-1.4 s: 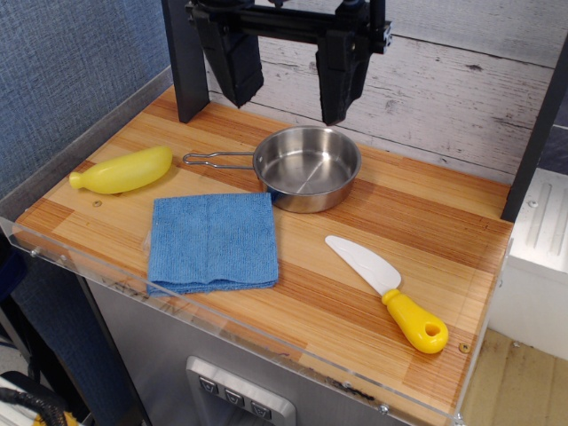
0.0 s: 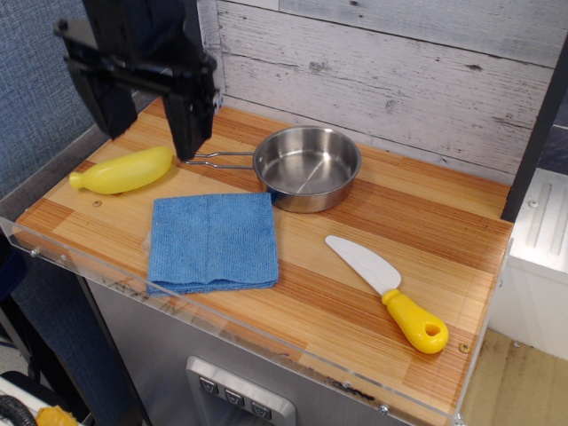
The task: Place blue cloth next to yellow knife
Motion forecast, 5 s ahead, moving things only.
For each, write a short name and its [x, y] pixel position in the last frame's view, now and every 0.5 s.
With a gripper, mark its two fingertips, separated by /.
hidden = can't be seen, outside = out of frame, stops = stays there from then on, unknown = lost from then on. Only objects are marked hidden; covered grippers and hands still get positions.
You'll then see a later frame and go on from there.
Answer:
blue cloth: [214, 243] [214, 243] [214, 243] [214, 243] [214, 243] [218, 245] [251, 262] [324, 301] [336, 307] [322, 295] [319, 292]
yellow-handled toy knife: [390, 295] [390, 295] [390, 295] [390, 295] [390, 295] [390, 295] [399, 299] [420, 310] [424, 312] stops
black robot gripper: [115, 138]/[186, 160] [128, 169]/[193, 189] [144, 191]/[204, 210] [163, 207]/[221, 226] [184, 227]/[239, 247] [197, 236]/[250, 256] [229, 251]/[284, 275] [301, 287]/[359, 321] [312, 286]/[373, 321] [297, 254]/[362, 285] [291, 180]/[362, 209]

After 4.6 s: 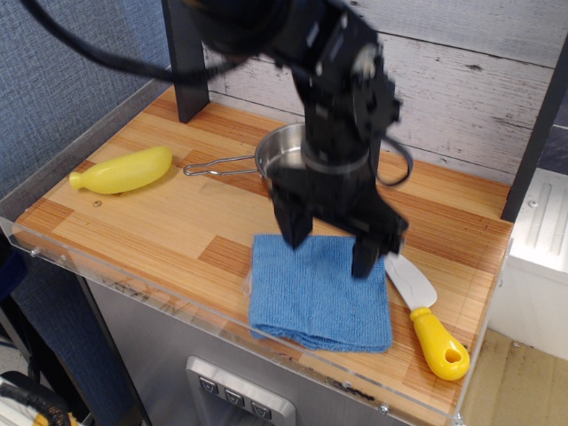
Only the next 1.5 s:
black robot gripper: [294, 248]/[359, 278] [289, 165]/[363, 194] [284, 116]/[364, 144] [282, 108]/[363, 136]

